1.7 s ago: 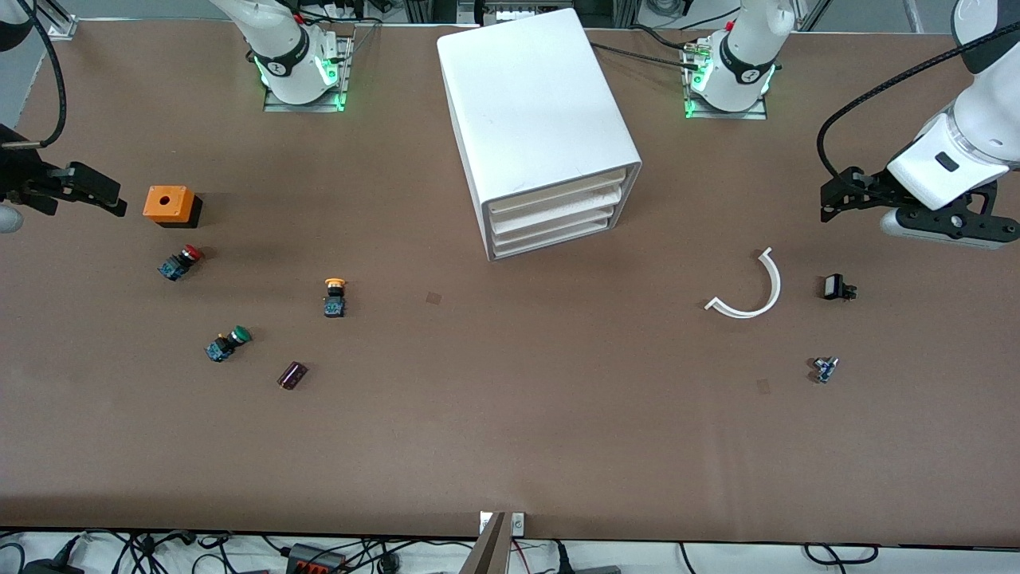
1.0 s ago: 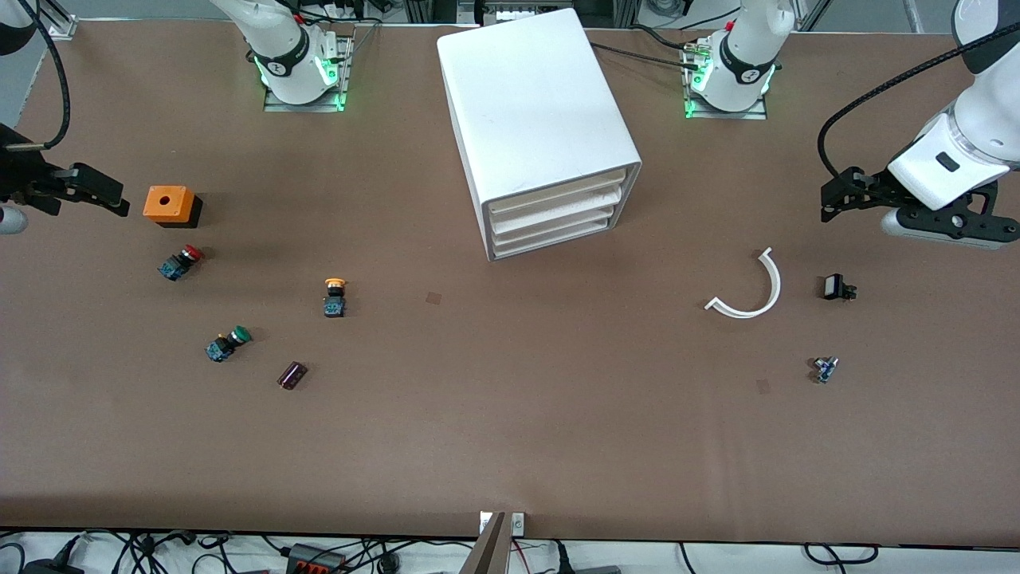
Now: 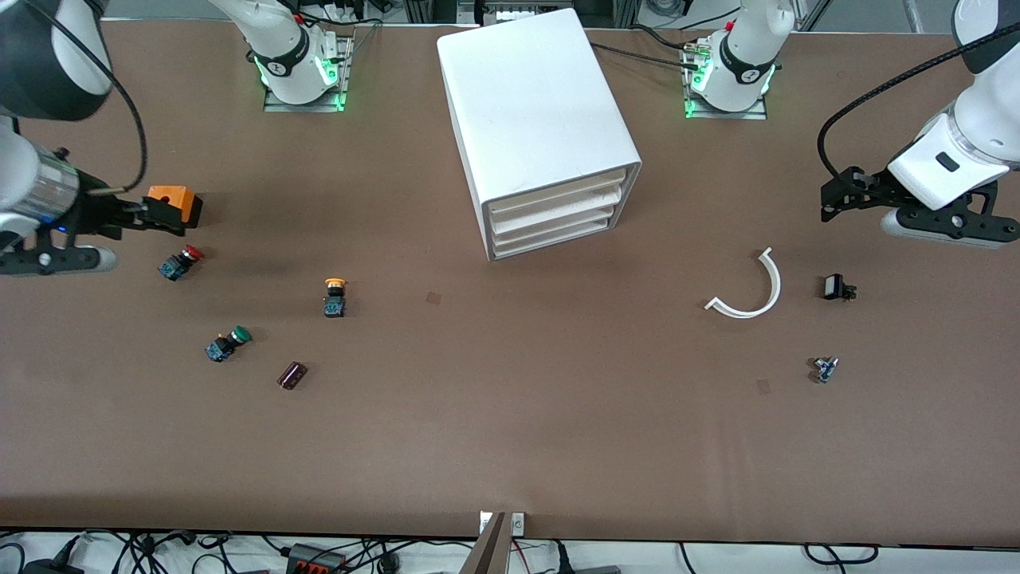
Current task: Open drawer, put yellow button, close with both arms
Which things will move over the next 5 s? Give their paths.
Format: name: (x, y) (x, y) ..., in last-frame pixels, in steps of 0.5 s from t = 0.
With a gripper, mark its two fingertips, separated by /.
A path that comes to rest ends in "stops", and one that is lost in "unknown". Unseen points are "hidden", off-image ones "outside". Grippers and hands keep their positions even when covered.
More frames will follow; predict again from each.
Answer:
white drawer: (539, 121) (539, 121) (539, 121) (539, 121) (539, 121) (539, 121) (539, 121) (539, 121) (539, 123) (544, 143) (550, 165)
robot's left gripper: (824, 217)/(887, 227) (824, 217)/(887, 226) (807, 196)/(868, 205) (741, 181)/(794, 197) (661, 188)/(692, 215) (624, 187)/(635, 219) (609, 180)/(611, 207) (595, 174)/(596, 193) (589, 177)/(589, 182) (590, 189)/(590, 193) (601, 226)/(601, 230)
robot's right gripper: (122, 234)/(180, 231) (208, 272)/(259, 264) (277, 301)/(323, 292) (292, 310)/(335, 301) (301, 309)/(342, 303) (306, 306)/(348, 301) (310, 303)/(350, 298) (322, 301)/(341, 299) (316, 315)/(335, 312) (294, 322)/(315, 319) (313, 310)/(337, 304)

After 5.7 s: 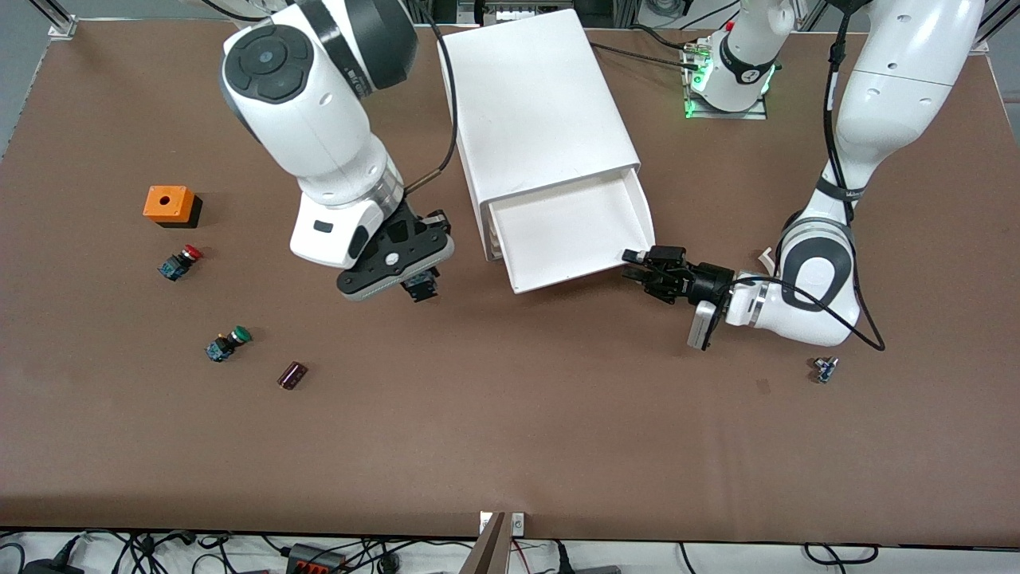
yellow button: (419, 281) (496, 248) (544, 238) (554, 237) (561, 236) stops
robot's left gripper: (622, 255)/(621, 269) (666, 257)/(675, 282) (717, 262)/(749, 281) (775, 262)/(828, 278) (784, 274)/(841, 288) (781, 277)/(837, 288) (786, 283)/(842, 293) (786, 283)/(842, 293) (772, 286)/(828, 290) (688, 309)/(741, 299) (585, 312)/(634, 304)
robot's right gripper: (407, 286)/(431, 274) (483, 258)/(506, 244) (530, 248)/(551, 238) (541, 248)/(562, 239) (547, 244)/(568, 235) (547, 243)/(568, 236) (549, 241)/(570, 234) (542, 242)/(579, 231) (518, 250)/(571, 236) (392, 279)/(451, 275) (268, 306)/(326, 303)

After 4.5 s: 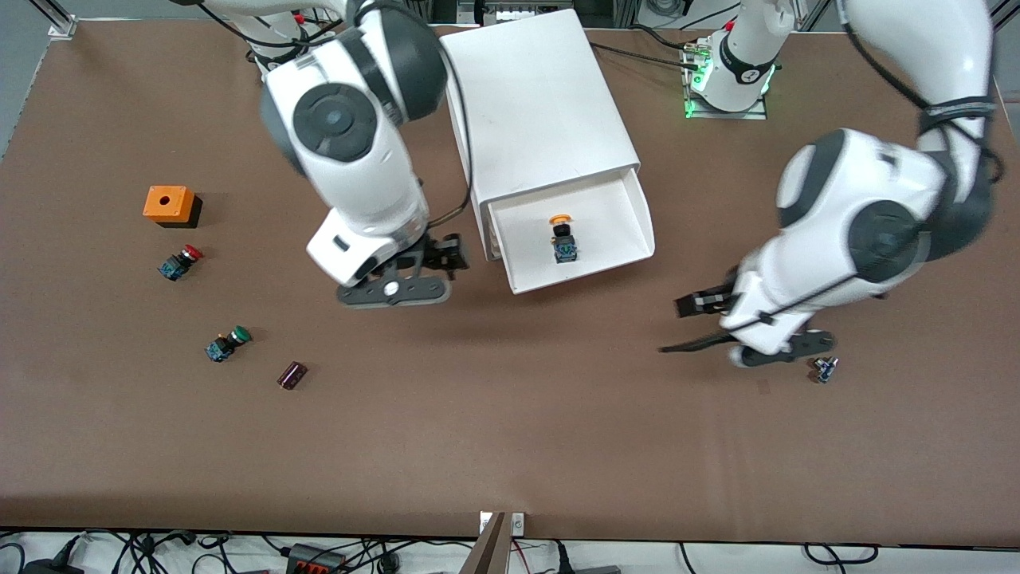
white drawer: (561, 199) (561, 199) (559, 191) (548, 159) (543, 141) (542, 134) (540, 126) stops
robot's left gripper: (685, 309)/(738, 299) (584, 312)/(633, 304) (559, 288)/(605, 279) (544, 248)/(590, 243) (539, 226)/(584, 221) (537, 214)/(582, 209) (564, 232)/(611, 224) (713, 259)/(769, 259) (831, 248)/(896, 254) (844, 231)/(909, 244) (838, 227)/(903, 241)
robot's right gripper: (389, 279)/(448, 276) (265, 307)/(323, 303) (130, 307)/(193, 304) (40, 280)/(107, 284) (8, 242)/(75, 249) (34, 222)/(98, 228) (52, 195)/(114, 200) stops

